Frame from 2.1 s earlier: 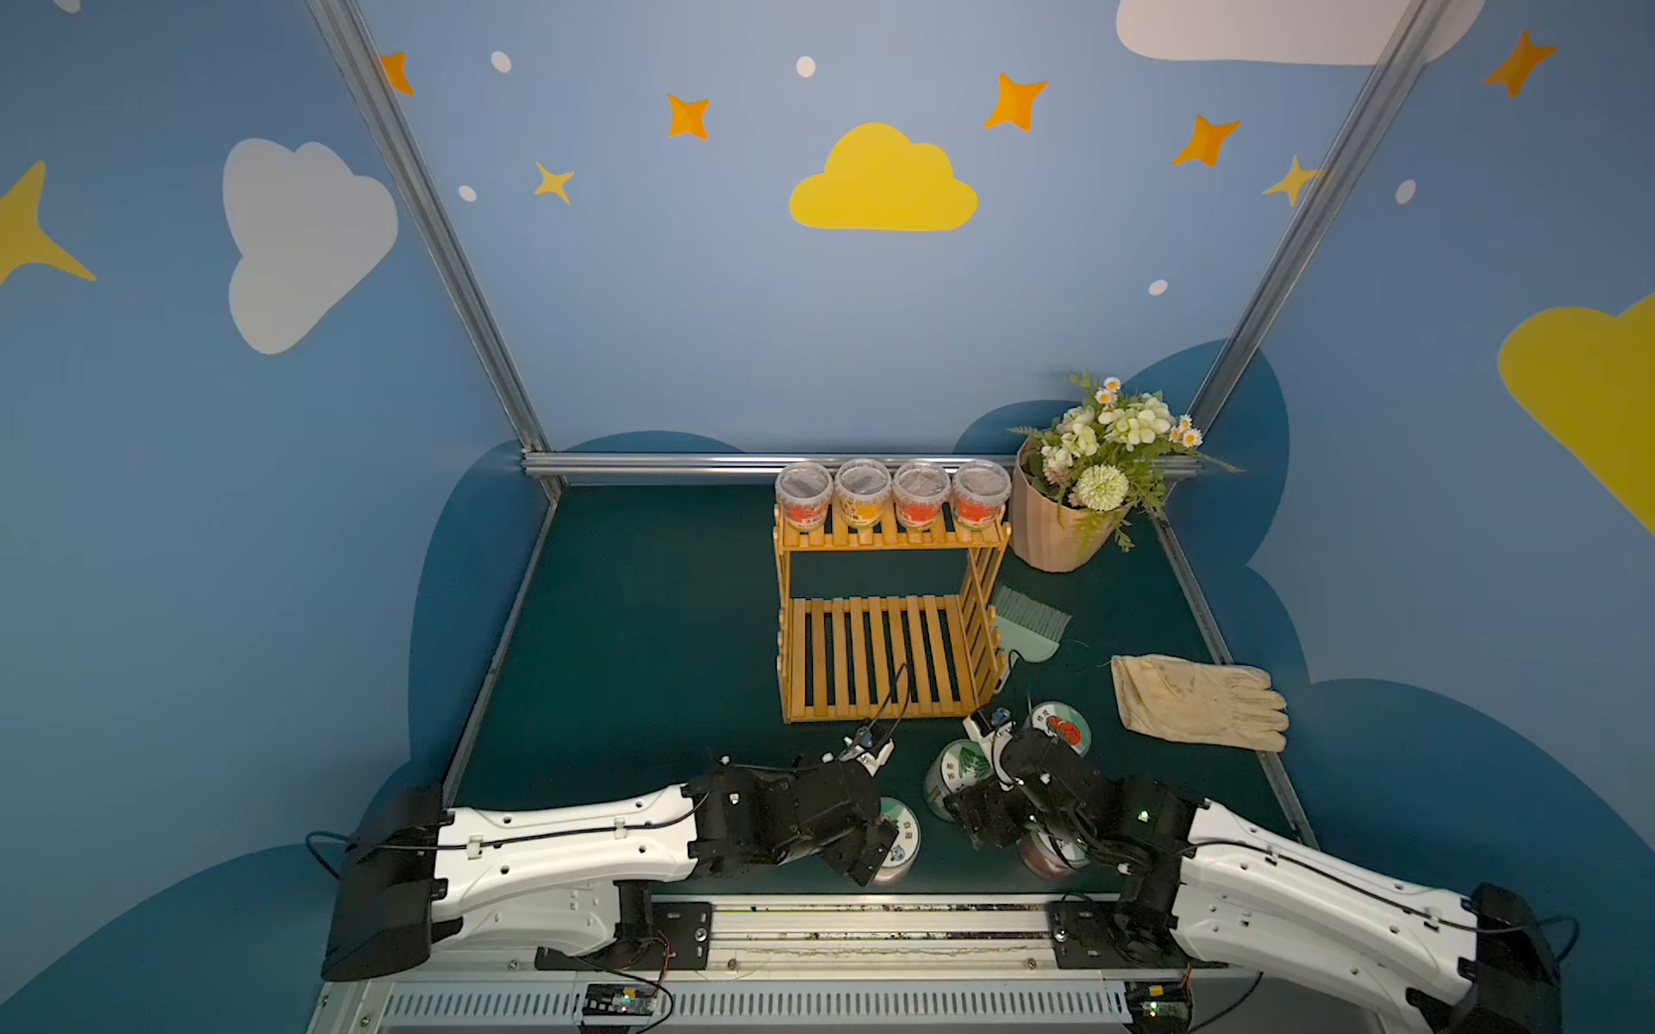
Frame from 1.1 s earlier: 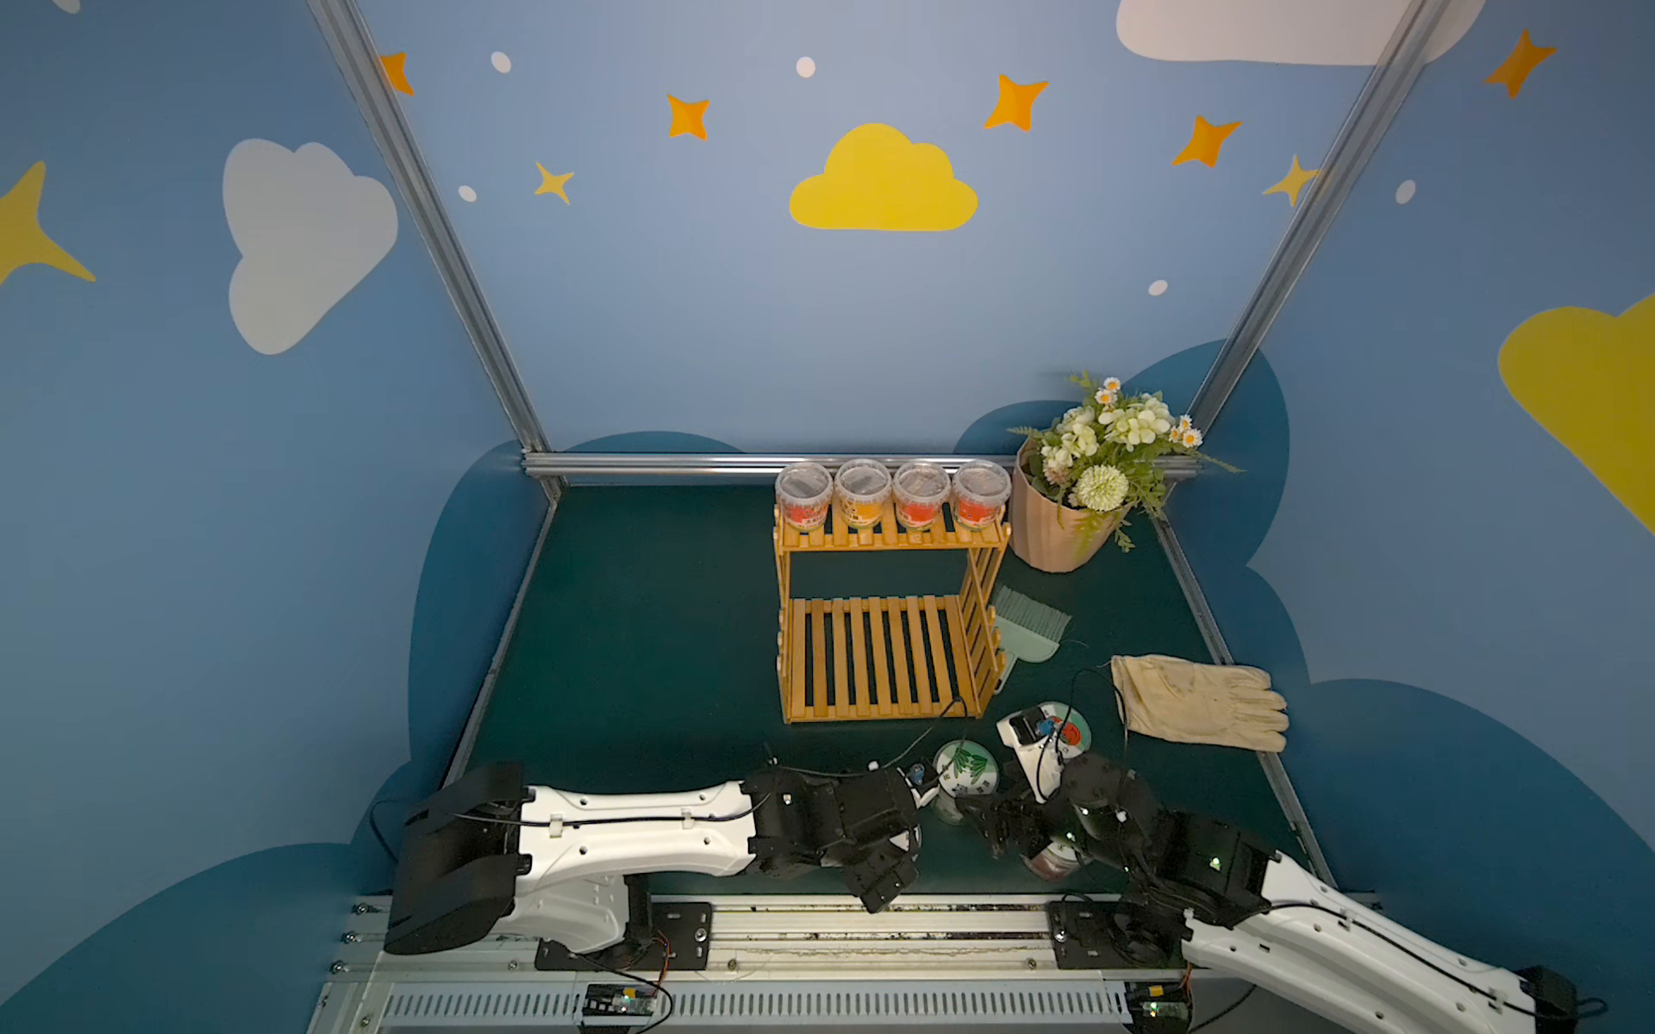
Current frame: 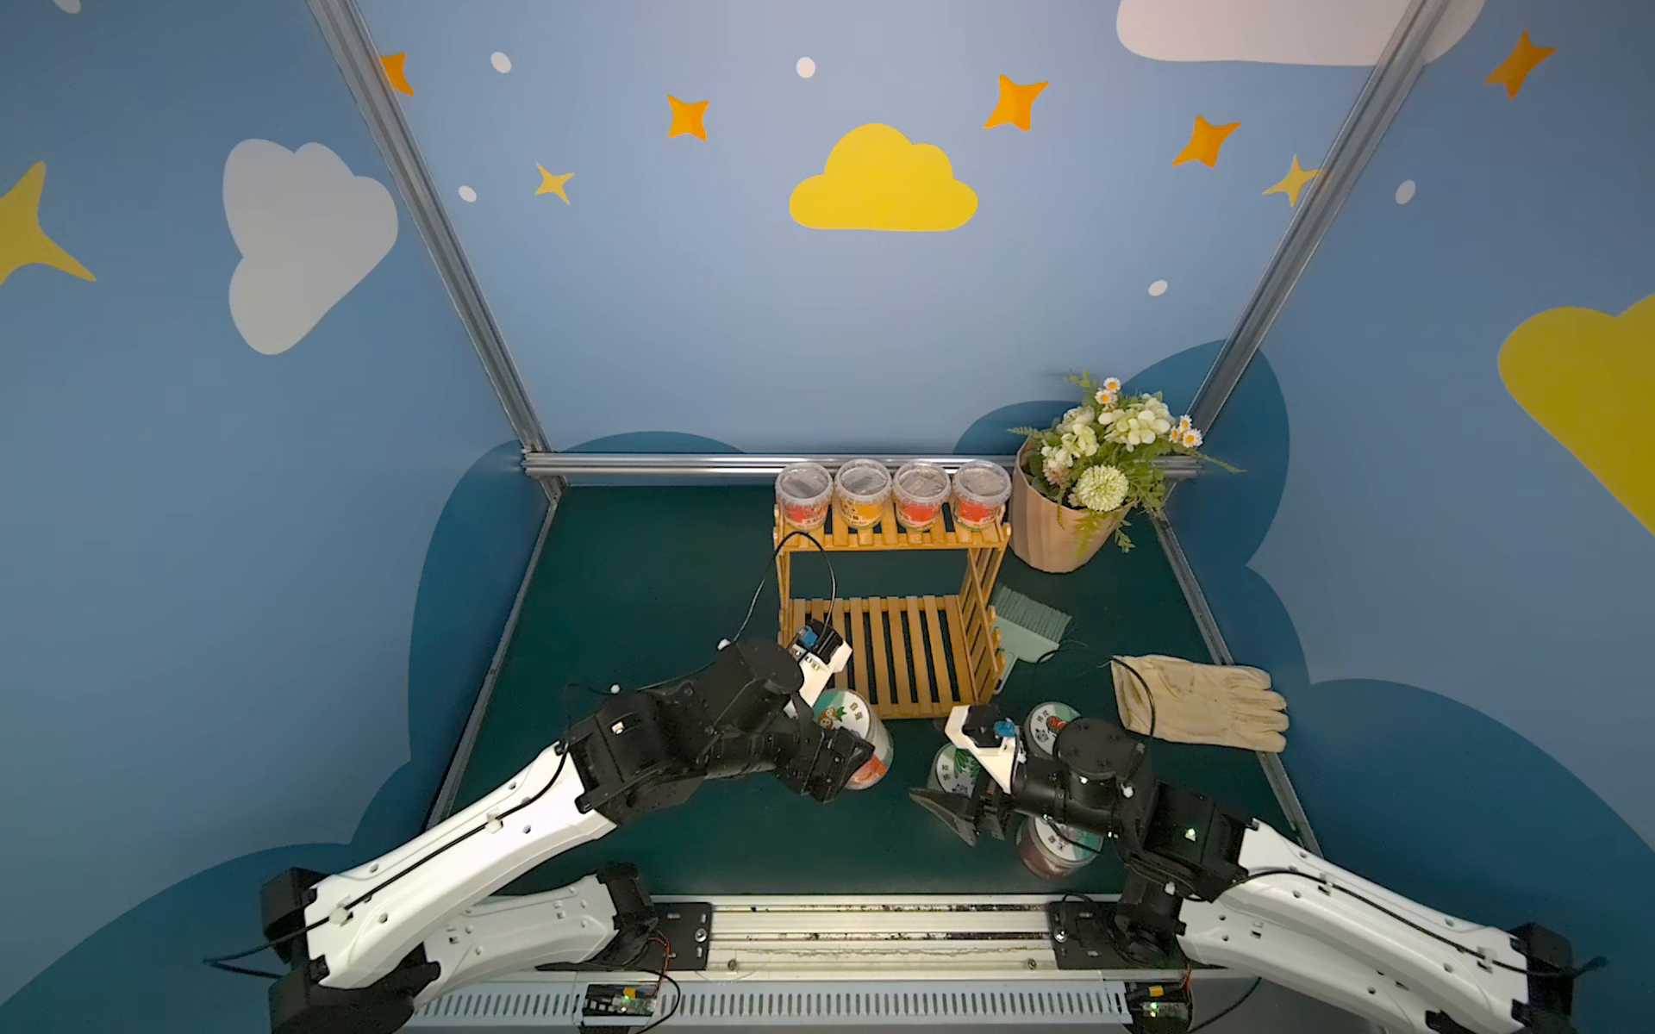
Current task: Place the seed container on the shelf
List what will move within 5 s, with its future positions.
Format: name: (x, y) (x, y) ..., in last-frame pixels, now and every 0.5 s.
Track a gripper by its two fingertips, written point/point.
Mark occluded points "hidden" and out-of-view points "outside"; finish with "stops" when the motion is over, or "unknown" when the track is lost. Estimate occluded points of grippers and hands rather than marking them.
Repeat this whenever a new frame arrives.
seed jar with orange label: (853, 739) (862, 744) (872, 746) (877, 746) (861, 734) (841, 698) (832, 661) stops
left gripper: (838, 788)/(872, 739) (849, 793)/(880, 748) (853, 801)/(888, 755) (854, 812)/(889, 762) (831, 813)/(863, 757) (787, 785)/(806, 739) (793, 788)/(815, 742) stops
right gripper: (952, 832)/(913, 794) (917, 819)/(878, 787) (903, 818)/(869, 782) (895, 817)/(868, 773) (875, 795)/(861, 754) (847, 748)/(858, 709) (825, 704)/(858, 675) (821, 695)/(859, 665) (815, 698)/(856, 667) (830, 703)/(866, 672) (827, 693)/(864, 662)

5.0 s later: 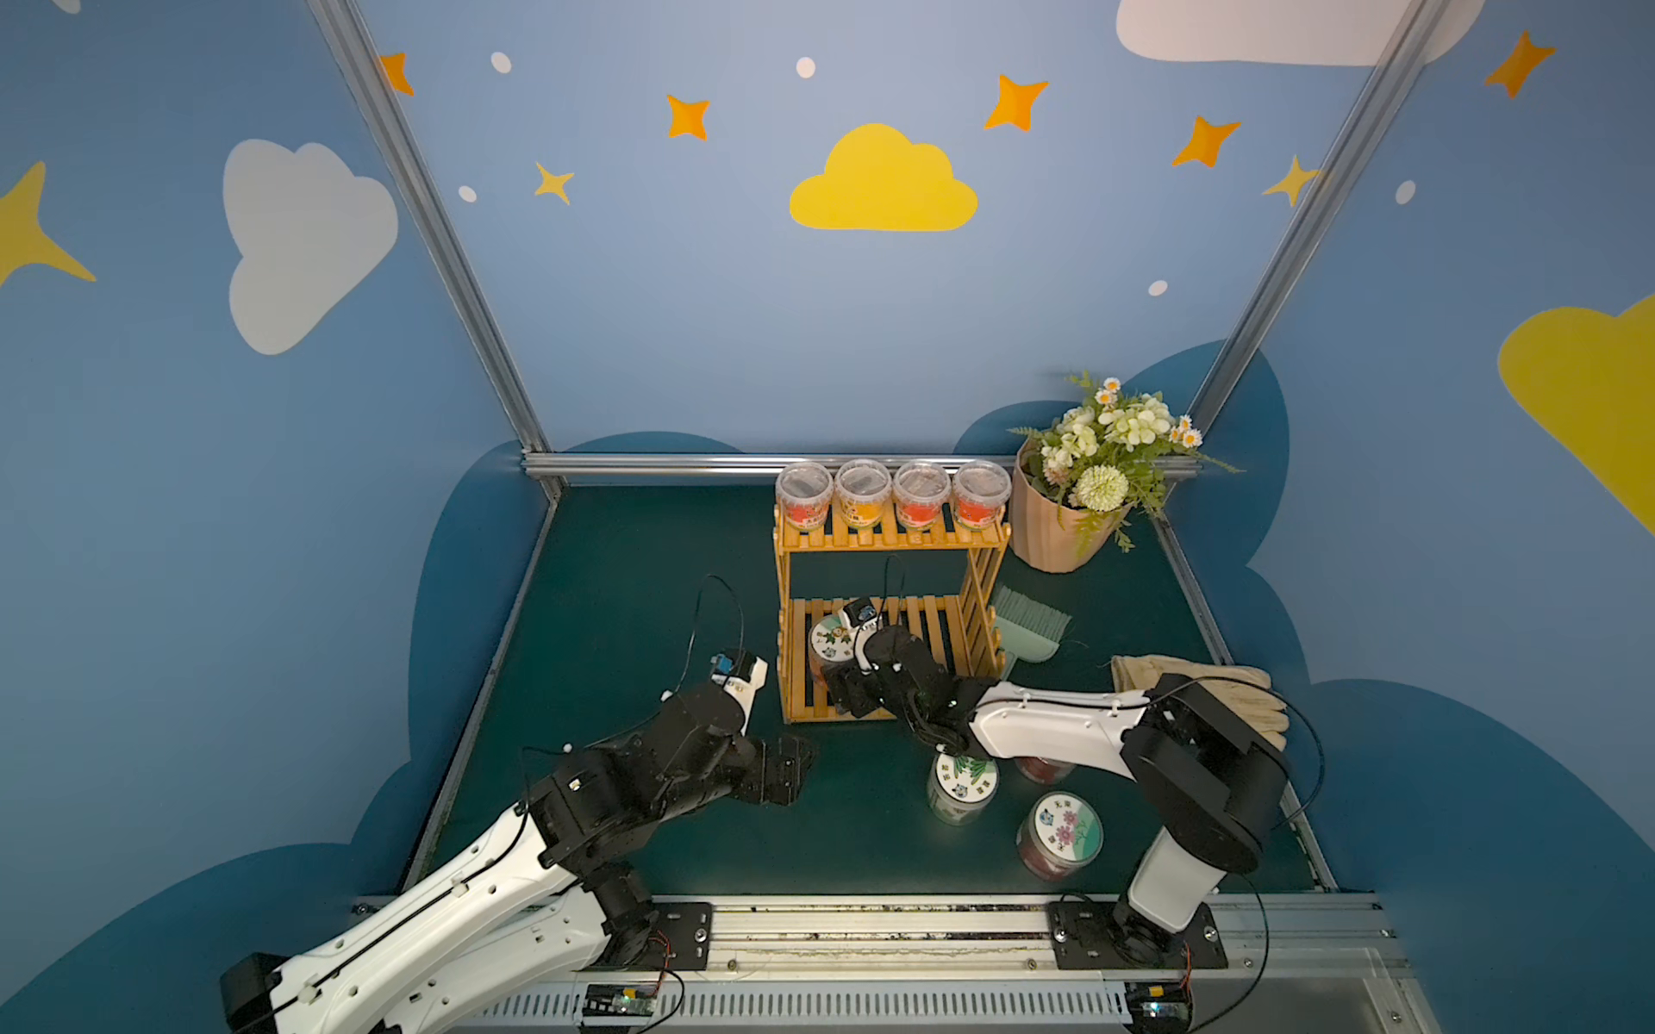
seed jar with orange label: (835, 649) (833, 628) (828, 621) (824, 617) stops
left gripper: (791, 796)/(815, 750) (786, 794)/(809, 747) (786, 789)/(809, 742) (786, 788)/(807, 742) (786, 788)/(807, 742) (786, 788)/(807, 742) (786, 786)/(807, 737) (788, 787)/(810, 739) (790, 788)/(813, 741) (808, 804)/(833, 757) (851, 843)/(879, 796)
right gripper: (827, 693)/(864, 662) (825, 672)/(861, 644) (820, 665)/(856, 636) (815, 660)/(854, 633) (812, 654)/(851, 628) (812, 657)/(851, 628) (815, 651)/(853, 626) (823, 659)/(861, 634) (831, 667)/(869, 641) (872, 711)/(894, 682) (962, 809)/(944, 770)

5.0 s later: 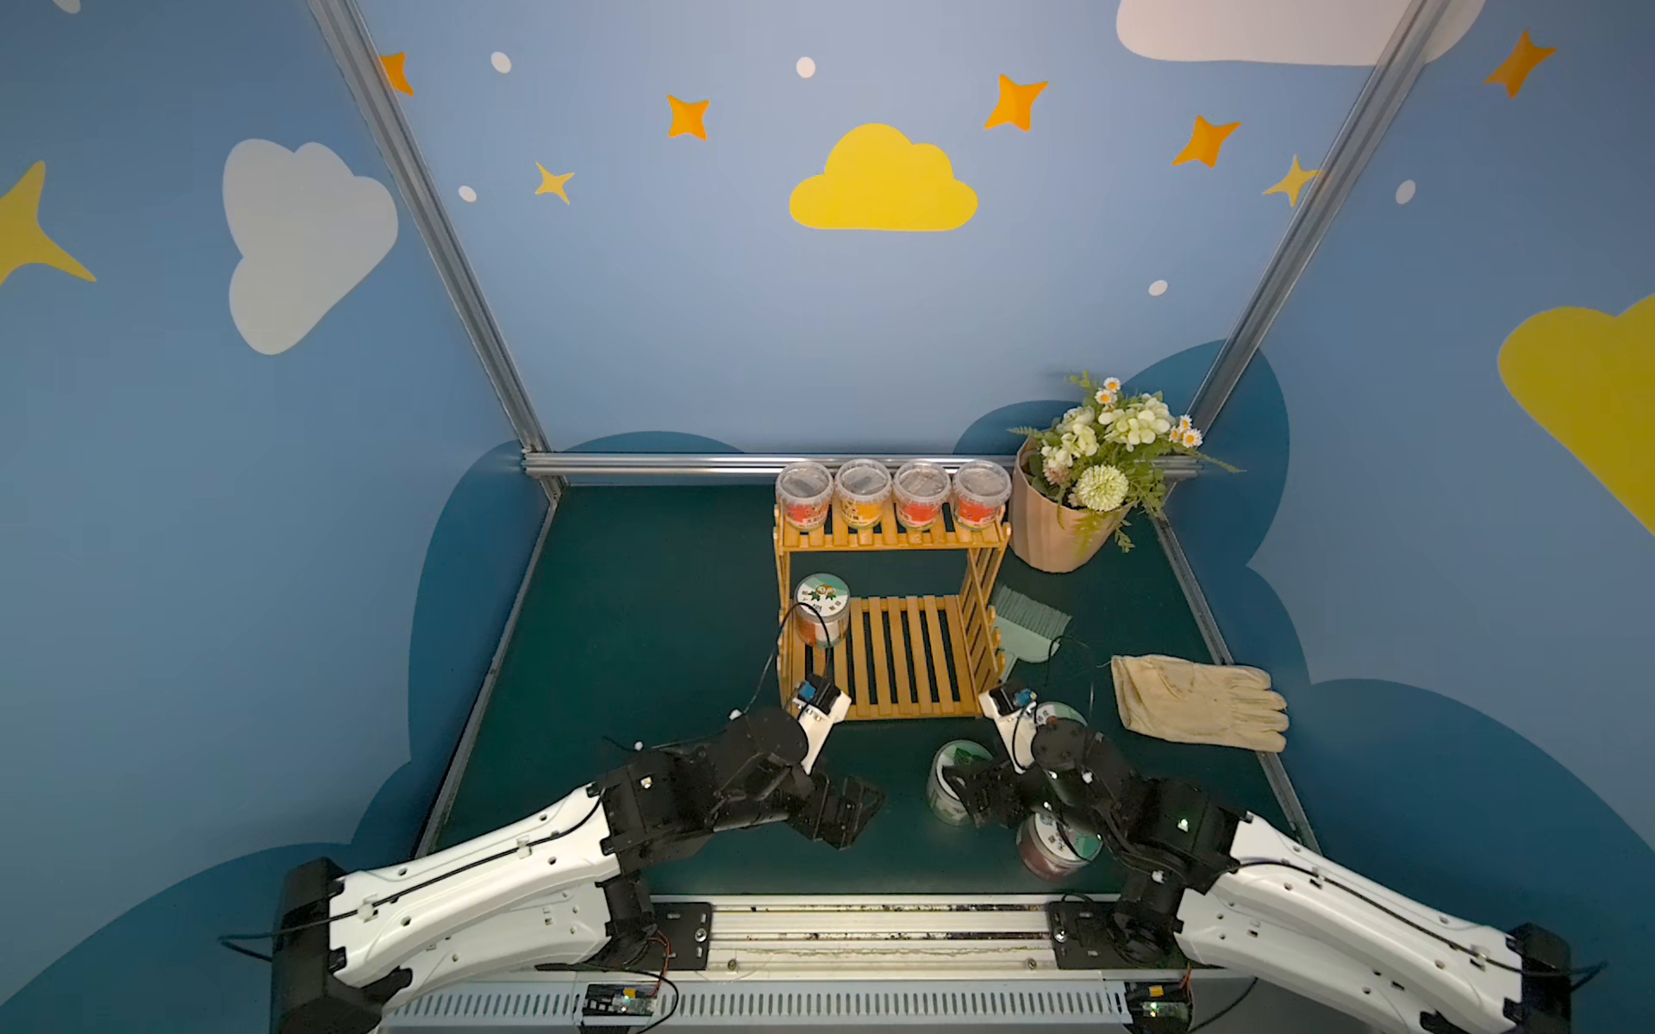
seed jar with green leaf lid: (959, 781) (959, 781) (959, 781) (915, 799) (909, 804) (903, 809) (898, 810) (881, 798) (864, 791) (869, 800) (875, 804)
left gripper: (851, 843)/(879, 796) (882, 830)/(910, 781) (892, 825)/(923, 775) (882, 830)/(910, 781) (881, 849)/(912, 793) (880, 868)/(914, 805) (877, 872)/(912, 807) (855, 856)/(892, 803) (828, 850)/(870, 810) stops
right gripper: (962, 809)/(944, 770) (970, 827)/(949, 791) (962, 827)/(941, 788) (926, 840)/(902, 812) (943, 839)/(916, 808) (960, 838)/(930, 804) (972, 840)/(940, 802) (968, 852)/(929, 816) (933, 863)/(890, 832) (890, 859)/(855, 828) (893, 862)/(860, 831)

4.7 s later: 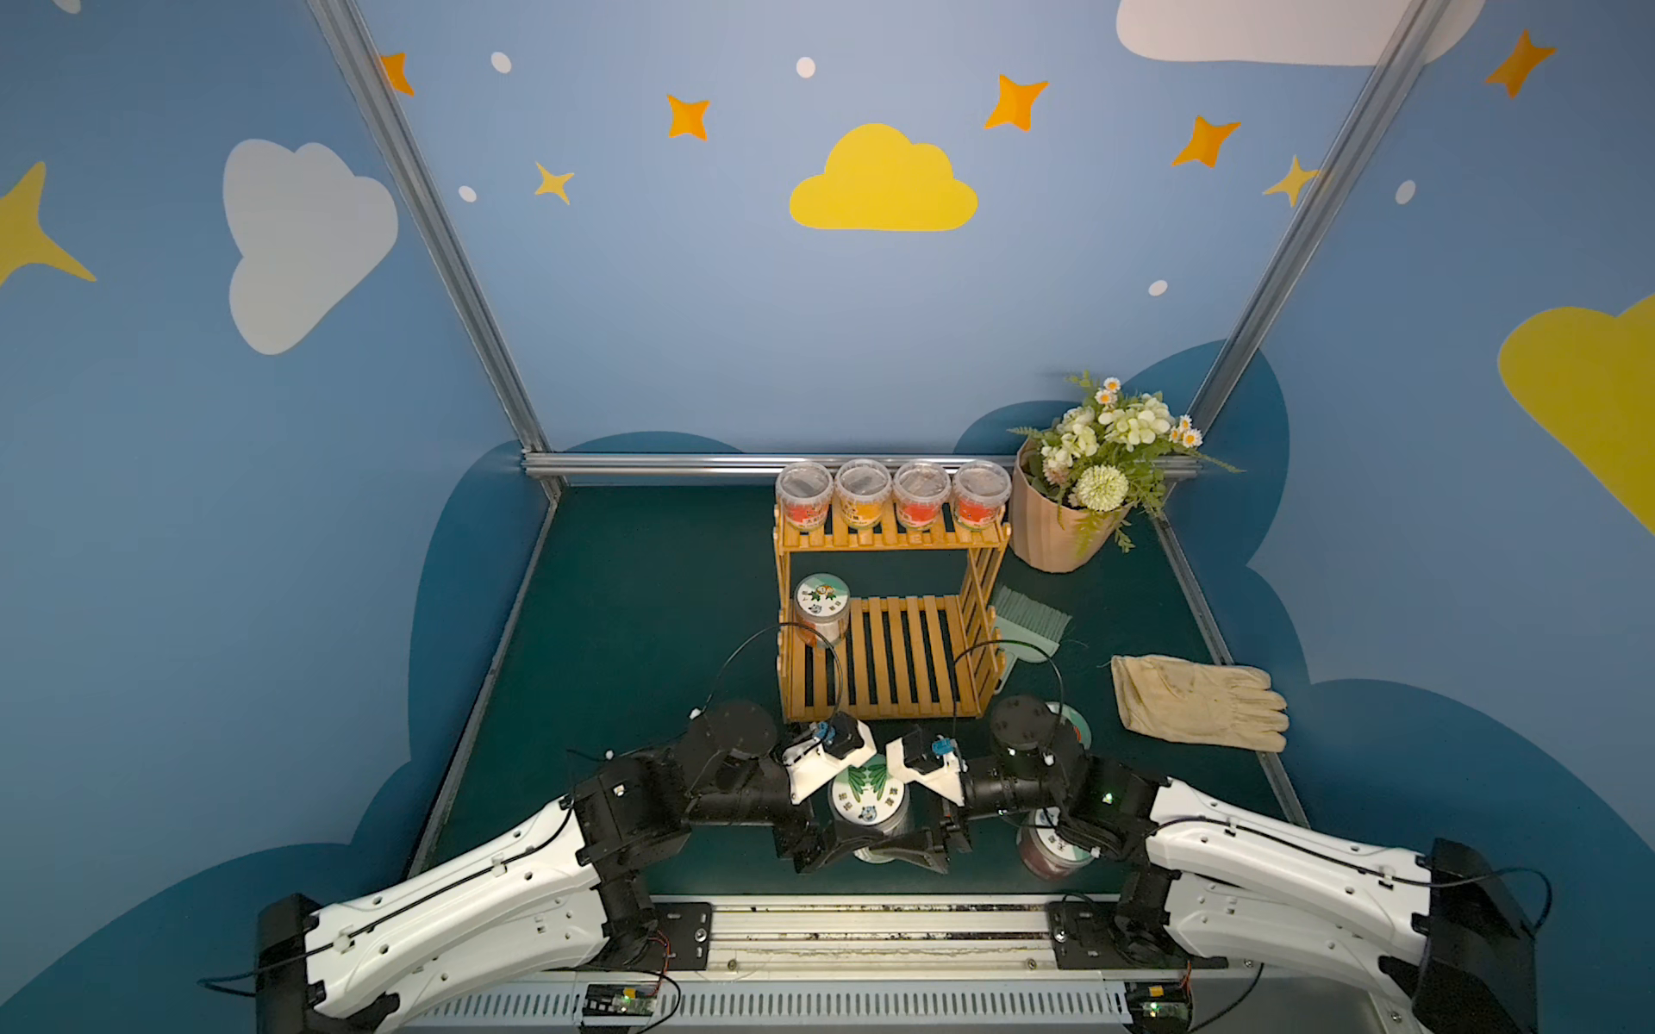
seed jar with green leaf lid: (869, 801) (879, 807) (884, 786) (887, 737) (891, 669) (904, 649) (905, 651) (908, 657) (917, 638) (928, 628) (930, 628)
left gripper: (833, 856)/(872, 814) (840, 861)/(879, 817) (826, 846)/(868, 797) (818, 830)/(860, 778) (820, 810)/(854, 758) stops
right gripper: (887, 861)/(853, 830) (897, 863)/(864, 832) (896, 838)/(873, 803) (891, 787)/(890, 751) (883, 718)/(911, 685) (882, 688)/(925, 662) (877, 688)/(926, 662) (882, 698)/(928, 664) (893, 673)/(937, 646) (895, 654)/(944, 636) (895, 653)/(945, 636)

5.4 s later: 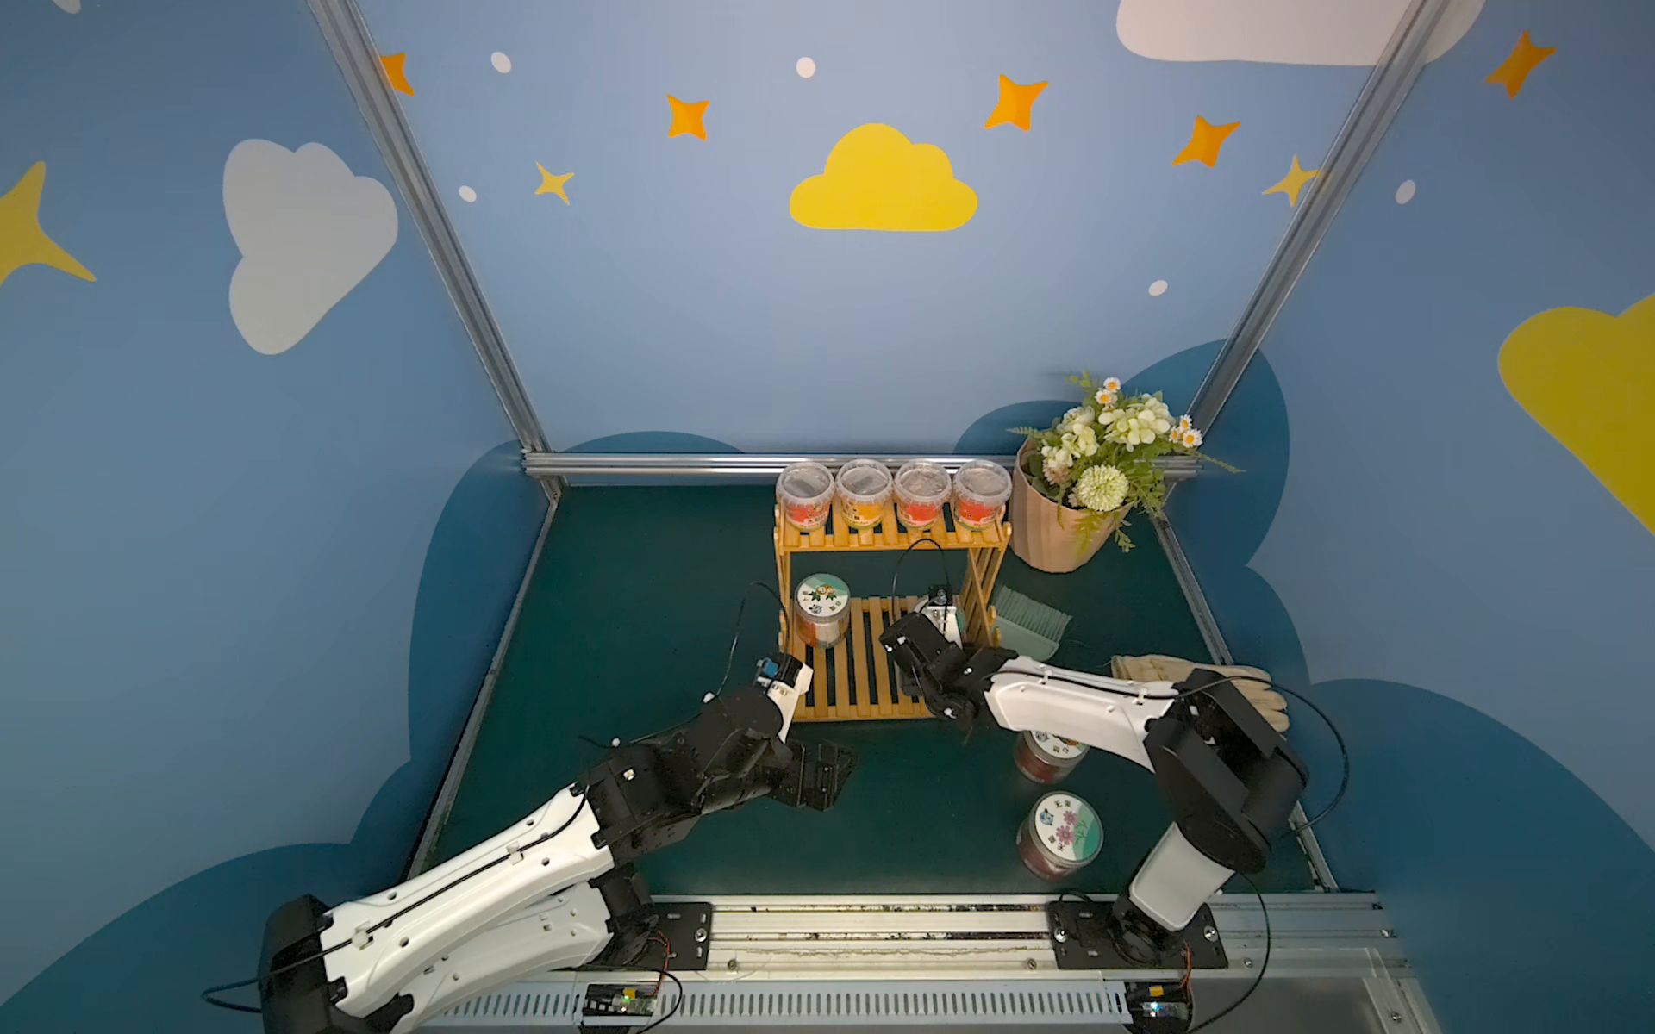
left gripper: (825, 804)/(856, 755) (825, 804)/(856, 755) (825, 804)/(856, 753) (823, 804)/(852, 752) (822, 804)/(851, 752) (822, 804)/(851, 752) (824, 804)/(853, 752) (827, 804)/(859, 750) (835, 804)/(874, 750) (897, 822)/(941, 775) (923, 827)/(964, 785)
right gripper: (895, 651)/(946, 636) (900, 641)/(954, 628) (898, 636)/(954, 624) (895, 634)/(952, 621) (894, 637)/(951, 624) (893, 641)/(950, 628) (895, 655)/(949, 637) (902, 682)/(949, 654) (926, 701)/(967, 685) (1019, 768)/(1047, 744) (1039, 828)/(1063, 785)

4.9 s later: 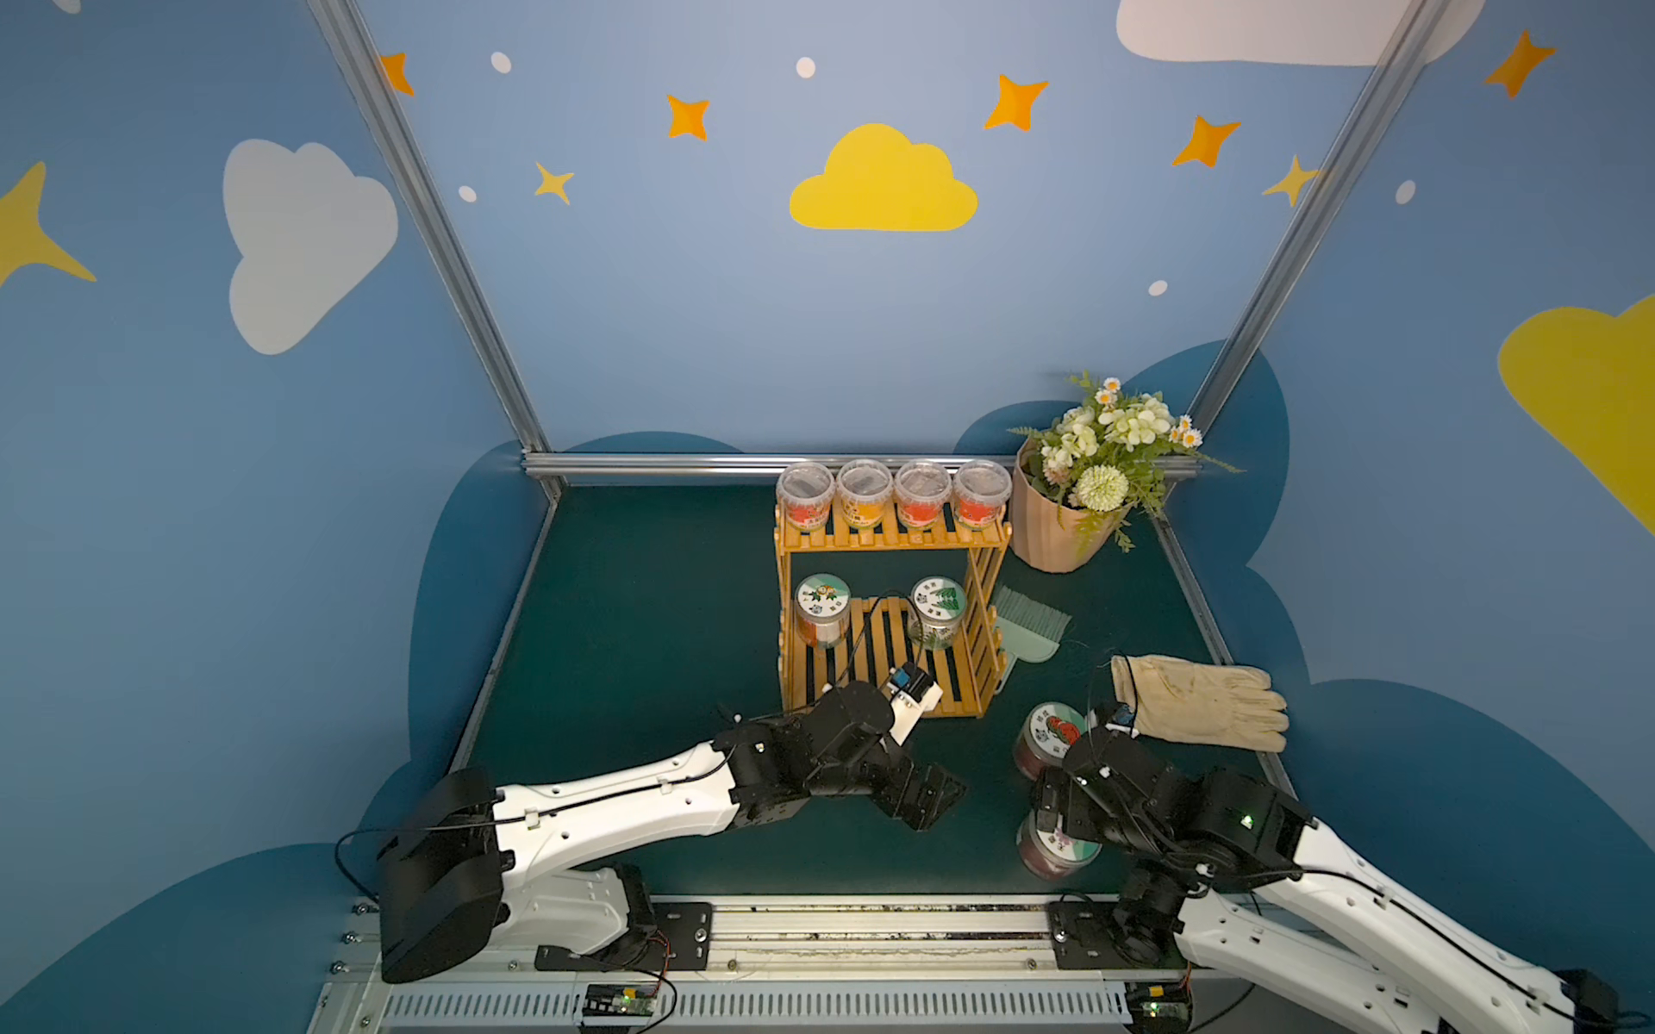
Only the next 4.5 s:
seed jar with pink flower lid: (1058, 835) (1058, 835) (1050, 835) (972, 821) (915, 827) (919, 836) (921, 841) (920, 842) (920, 828) (929, 782)
left gripper: (923, 827)/(965, 786) (923, 827)/(962, 783) (915, 819)/(952, 773) (851, 839)/(880, 790) (809, 856)/(838, 804) (839, 856)/(865, 807) (855, 856)/(881, 807) (853, 856)/(879, 807) (850, 854)/(874, 805) (844, 847)/(863, 798)
right gripper: (1040, 827)/(1063, 783) (1037, 832)/(1065, 791) (1027, 838)/(1055, 799) (957, 839)/(974, 801) (908, 853)/(913, 809) (925, 871)/(918, 830) (931, 881)/(917, 844) (922, 881)/(912, 845) (916, 871)/(911, 834) (907, 819)/(943, 792)

